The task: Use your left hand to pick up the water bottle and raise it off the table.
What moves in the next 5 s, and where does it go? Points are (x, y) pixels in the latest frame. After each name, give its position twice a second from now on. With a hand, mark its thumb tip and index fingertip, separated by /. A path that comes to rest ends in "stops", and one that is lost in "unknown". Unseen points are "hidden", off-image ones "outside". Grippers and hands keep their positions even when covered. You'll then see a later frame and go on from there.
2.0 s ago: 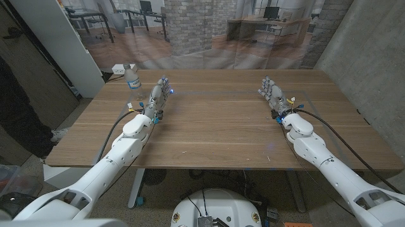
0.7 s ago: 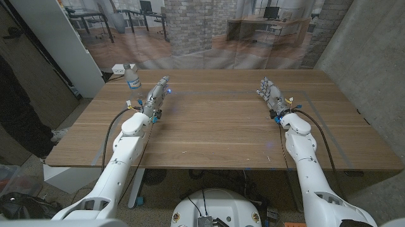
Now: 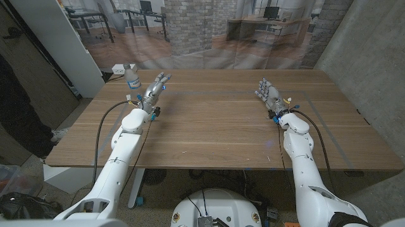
left hand: (170, 76)/(163, 73) (170, 72)/(161, 68) (169, 68)/(158, 63) (168, 66)/(156, 58) (168, 64)/(154, 55) (166, 61)/(151, 52) (161, 59)/(144, 48) (154, 58)/(134, 46) (145, 58)/(123, 46) (137, 60)/(112, 52) (131, 64)/(106, 55)

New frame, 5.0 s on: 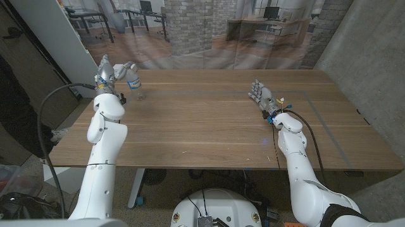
left hand: (131, 64)/(106, 55) (127, 67)/(102, 59) (127, 71)/(102, 62) (129, 74)/(106, 65) (132, 76)/(110, 66) (135, 77)/(113, 66) (138, 78)/(116, 67) (140, 79)/(119, 68) (141, 80)/(124, 69) (142, 79)/(127, 70) (141, 78)/(129, 70)

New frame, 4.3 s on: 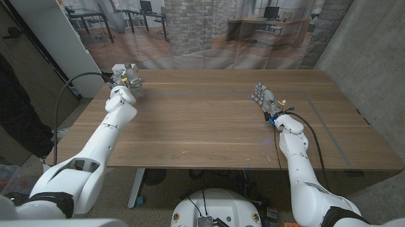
clear water bottle with blue label: (135, 83) (135, 81) (136, 80) (137, 78) (136, 75) (136, 71) (136, 68) (136, 64) (136, 61) (136, 57) (136, 53)
left hand: (142, 80)/(126, 70) (141, 78)/(128, 70) (141, 76)/(130, 70) (140, 74)/(131, 70) (139, 70)/(131, 67) (139, 66)/(130, 63) (139, 62)/(130, 60) (140, 59)/(130, 56) (140, 56)/(130, 53) (140, 52)/(130, 49) (140, 49)/(130, 45)
right hand: (252, 96)/(259, 82) (252, 96)/(260, 82) (252, 96)/(260, 82) (252, 96)/(260, 81) (252, 95)/(260, 81) (252, 94)/(260, 81) (252, 94)/(260, 80) (252, 92)/(260, 78) (252, 91)/(260, 77) stops

